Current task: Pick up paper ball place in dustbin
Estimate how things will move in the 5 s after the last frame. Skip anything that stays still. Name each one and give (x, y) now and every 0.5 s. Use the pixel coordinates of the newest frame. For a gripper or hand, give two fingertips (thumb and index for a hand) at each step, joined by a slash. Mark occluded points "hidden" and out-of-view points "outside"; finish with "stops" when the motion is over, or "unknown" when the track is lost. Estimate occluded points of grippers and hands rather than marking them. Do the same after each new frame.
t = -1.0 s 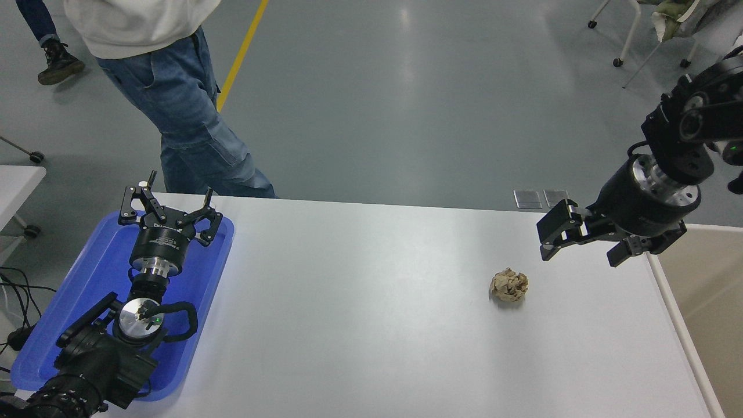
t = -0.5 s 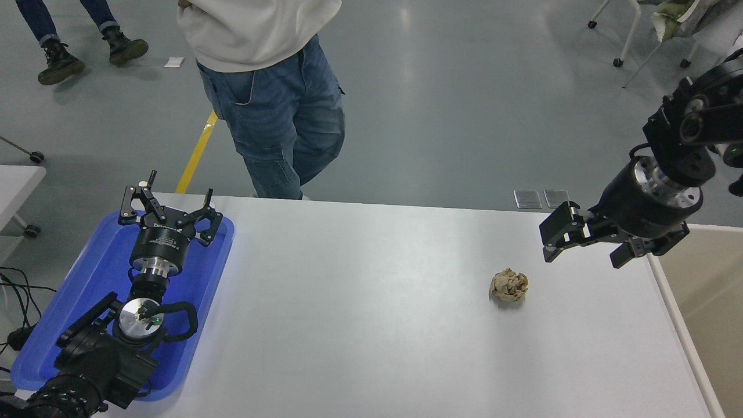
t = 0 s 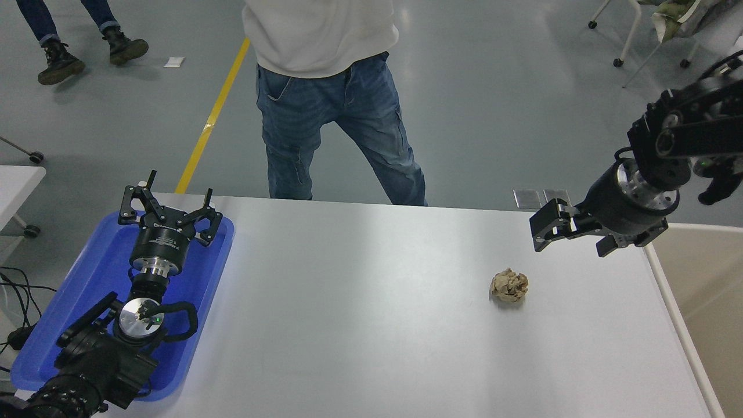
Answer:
crumpled brown paper ball: (509, 286) (509, 286) (509, 286) (509, 286) (508, 286) (507, 288) (521, 255) (548, 214) (574, 191) (644, 187) (738, 193)
left hand: outside outside outside outside outside outside outside outside outside (326, 154)/(332, 160) (381, 196)/(378, 207)
right hand: outside outside outside outside outside outside outside outside outside (426, 81)/(432, 92) (363, 197)/(362, 209)
robot's right gripper: (538, 242)/(595, 247) (507, 242)/(557, 244) (493, 250)/(537, 252) (492, 265)/(534, 267) (499, 276)/(519, 277) (507, 286)/(507, 286) (516, 253)/(516, 253) (546, 204)/(546, 204) (567, 180)/(567, 180) (643, 177)/(643, 177) outside

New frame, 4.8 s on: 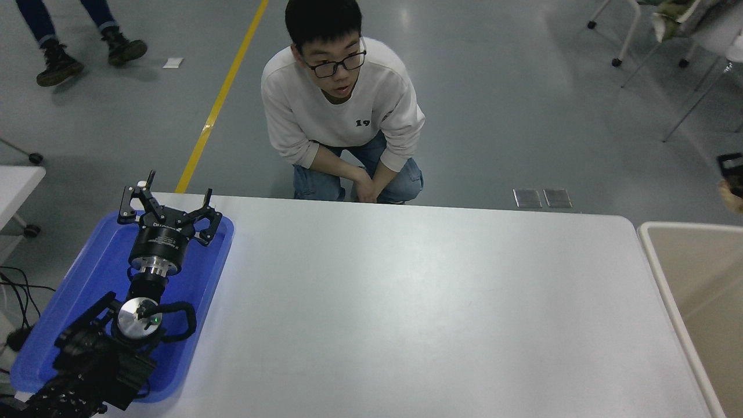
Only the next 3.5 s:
crumpled brown paper ball: (738, 193) hidden hidden hidden (723, 326) hidden hidden hidden
left hand: (375, 196)/(370, 208) (394, 195)/(394, 207) (397, 194)/(397, 207) (399, 195)/(399, 207) (398, 194)/(397, 207) (397, 190)/(392, 203) (387, 171)/(379, 184) (353, 113)/(342, 127)
right hand: (358, 196)/(356, 208) (373, 199)/(372, 210) (377, 199)/(377, 210) (379, 199)/(379, 210) (377, 199)/(377, 210) (370, 200)/(371, 211) (380, 179)/(383, 189) (456, 82)/(461, 94)
robot's right gripper: outside outside outside outside (718, 314)/outside (708, 304)/outside (708, 219)/(740, 257) (637, 141)/(619, 184)

